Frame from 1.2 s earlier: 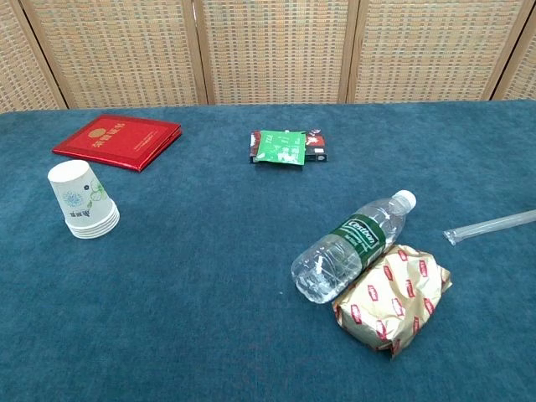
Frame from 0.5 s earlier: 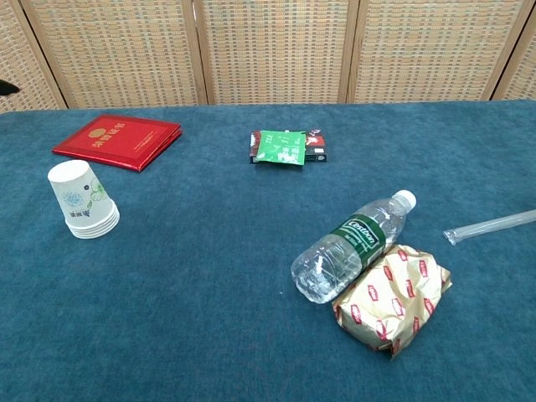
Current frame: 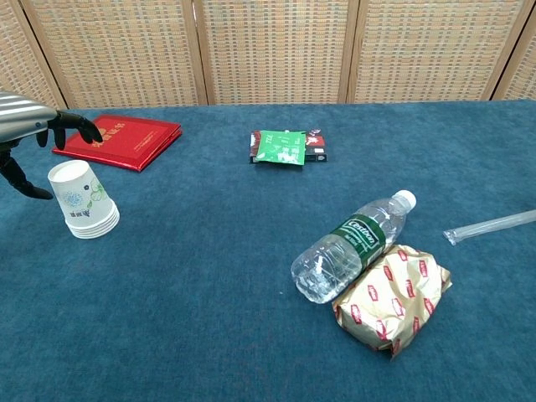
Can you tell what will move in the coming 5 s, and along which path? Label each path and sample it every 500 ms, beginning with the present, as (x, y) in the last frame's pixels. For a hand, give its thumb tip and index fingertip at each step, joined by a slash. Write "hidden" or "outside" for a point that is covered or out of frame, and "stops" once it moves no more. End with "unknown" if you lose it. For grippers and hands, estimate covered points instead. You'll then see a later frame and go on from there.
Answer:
white printed paper cups: (82, 195) (82, 189) (95, 159) (168, 112) (265, 94) (303, 92) (314, 101) (313, 102) (312, 101) (314, 101) (286, 94)
white printed paper cups: (86, 204) (86, 198) (102, 167) (181, 117) (280, 96) (319, 93) (330, 102) (330, 102) (330, 101) (332, 99) (356, 94)
left robot hand: (52, 197)/(101, 141) (60, 193)/(94, 151) (75, 165)/(92, 126) (149, 117)/(149, 82) (247, 97)/(236, 73) (285, 94)/(272, 78) (296, 103)/(283, 87) (296, 106)/(283, 90) (296, 108)/(282, 94) (296, 110)/(282, 96) (267, 104)/(253, 90)
right robot hand: outside outside outside outside (474, 48)/(434, 8) (414, 97)/(363, 31) (367, 97)/(326, 58) (360, 89)/(337, 69) (358, 85)/(349, 77) (357, 82)/(353, 76) (388, 75)/(385, 70)

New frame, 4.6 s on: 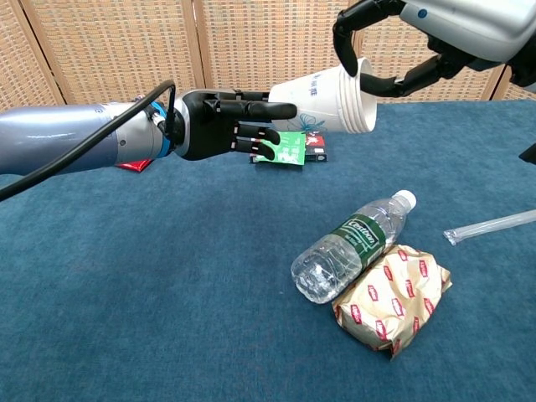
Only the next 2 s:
white printed paper cups: (314, 100) (279, 93) (219, 99) (134, 135) (94, 164)
white printed paper cups: (332, 98) (362, 93) (398, 96) (429, 120) (435, 141)
left robot hand: (296, 111)/(282, 96) (259, 103)/(246, 88) (198, 107)/(193, 84) (113, 139)/(122, 104) (73, 166)/(89, 132)
right robot hand: (357, 81)/(353, 75) (396, 74)/(393, 68) (435, 76)/(432, 72) (453, 102)/(450, 101) (446, 126)/(444, 128)

